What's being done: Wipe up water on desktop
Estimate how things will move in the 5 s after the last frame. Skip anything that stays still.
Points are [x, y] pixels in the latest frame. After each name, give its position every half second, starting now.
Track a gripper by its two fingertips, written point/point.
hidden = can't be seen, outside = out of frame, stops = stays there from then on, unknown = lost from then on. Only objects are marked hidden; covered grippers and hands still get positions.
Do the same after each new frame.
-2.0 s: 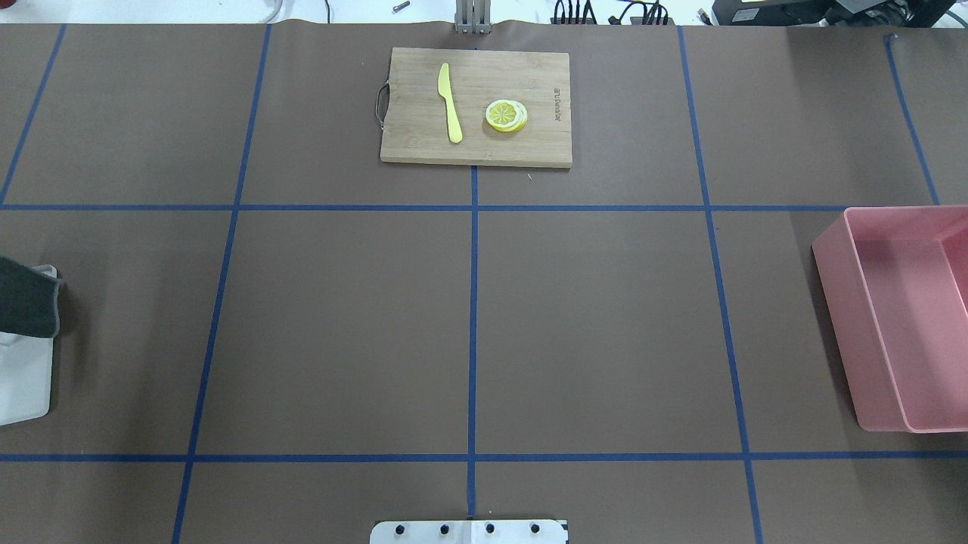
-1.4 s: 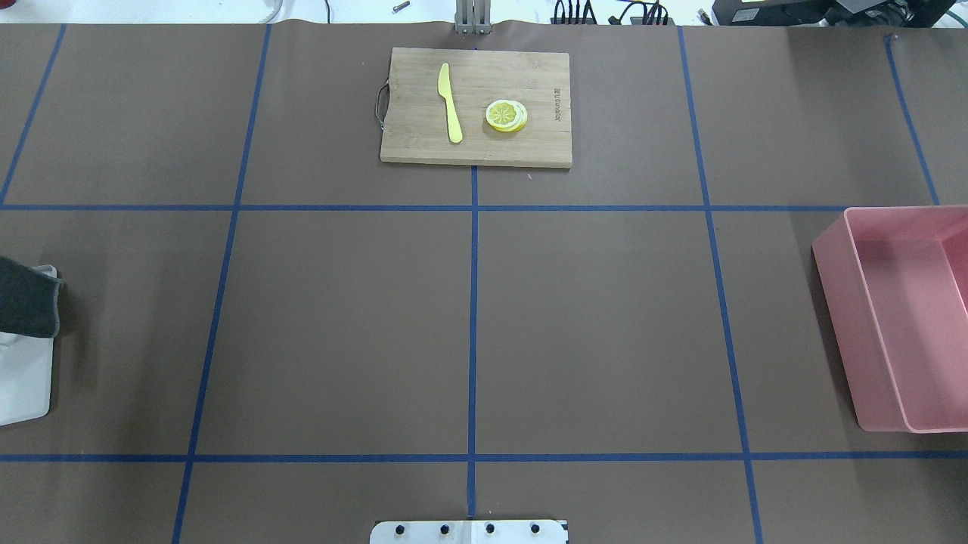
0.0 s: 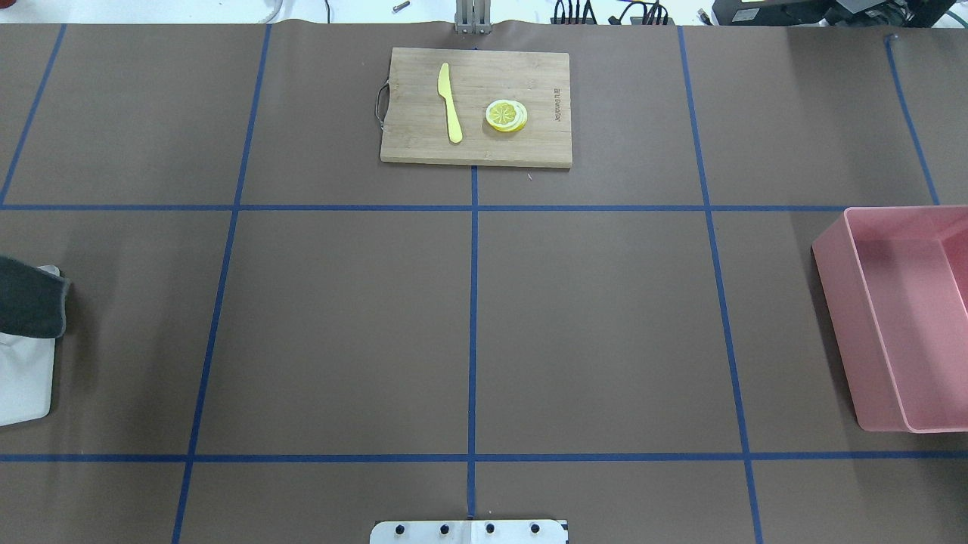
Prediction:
dark grey cloth: [27, 298] [26, 275] [84, 216] [226, 194] [412, 201] [471, 211] [493, 222] [515, 234] [521, 240] [519, 243] [540, 248]
robot's left gripper: outside outside [50, 172]/[52, 171] [257, 165]/[259, 163] [409, 165]/[411, 163] [478, 176]/[480, 174] [497, 188]/[499, 185] [507, 194]/[509, 192] [512, 196]/[514, 194] [512, 197]/[515, 194] [481, 207]/[518, 164]
robot's right gripper: outside outside outside [897, 193]/[940, 174] [716, 170]/[764, 150] [562, 195]/[620, 168] [520, 232]/[580, 201] [512, 247]/[571, 216] [518, 244]/[546, 229] [529, 240]/[532, 238] [552, 244]/[555, 243]

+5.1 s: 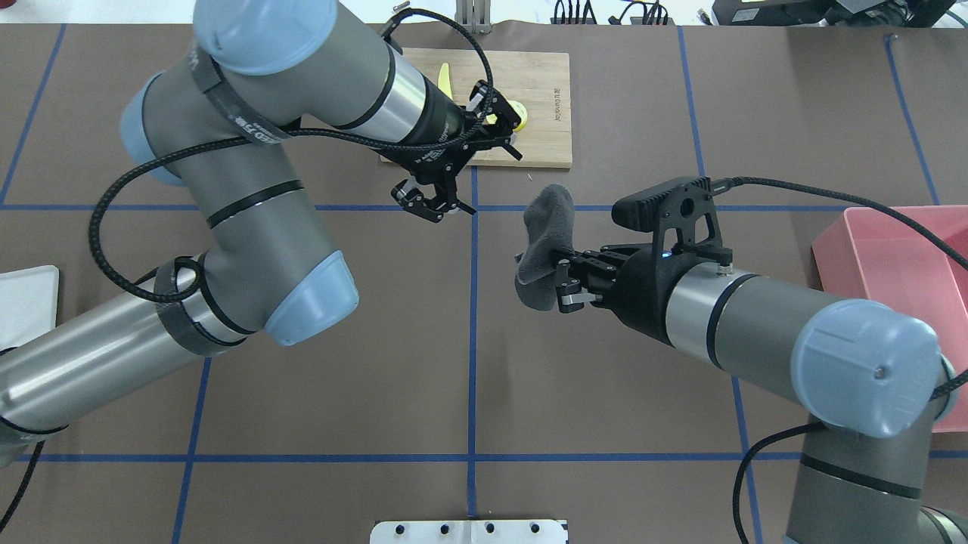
dark grey cloth: [544, 249] [597, 337] [646, 360] [674, 375] [600, 391] [525, 401] [539, 399] [553, 397] [567, 392] [581, 373] [670, 368]
robot's left gripper: [467, 206]/[507, 158] [319, 196]/[367, 140] [240, 183]/[289, 130] [193, 186]/[243, 138] [170, 182]/[221, 134] [165, 179]/[216, 130] [129, 174]/[181, 127] [48, 161]/[101, 120] [36, 160]/[89, 120] [35, 161]/[88, 120] [2, 158]/[57, 123]
robot's right gripper: [560, 249]/[563, 247] [608, 324]/[611, 324] [659, 370]/[662, 370] [720, 363]/[723, 363] [592, 376]/[595, 377] [509, 377]/[512, 378] [621, 368]/[624, 368] [663, 362]/[666, 362] [549, 372]/[552, 372] [601, 357]/[604, 357] [703, 347]/[705, 346]

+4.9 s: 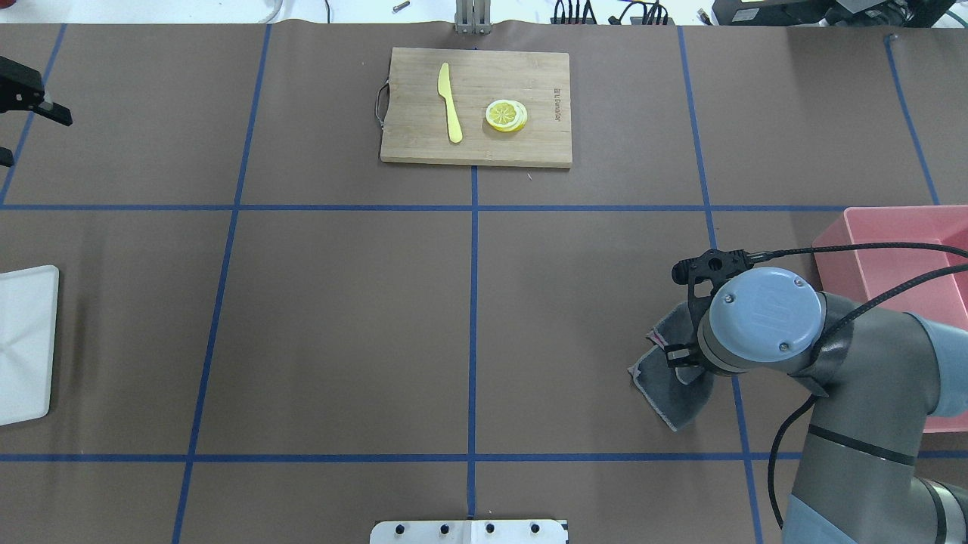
dark grey cloth: [679, 369] [617, 365] [743, 328] [877, 297] [924, 310] [959, 322] [950, 330] [941, 338] stops
robot's left gripper: [12, 158]/[66, 121] outside outside outside outside outside outside outside outside outside outside
robot's right gripper: [699, 348]/[702, 347] [620, 343]/[623, 343] [705, 295]/[708, 295] [929, 273]/[932, 273] outside outside outside outside outside outside outside

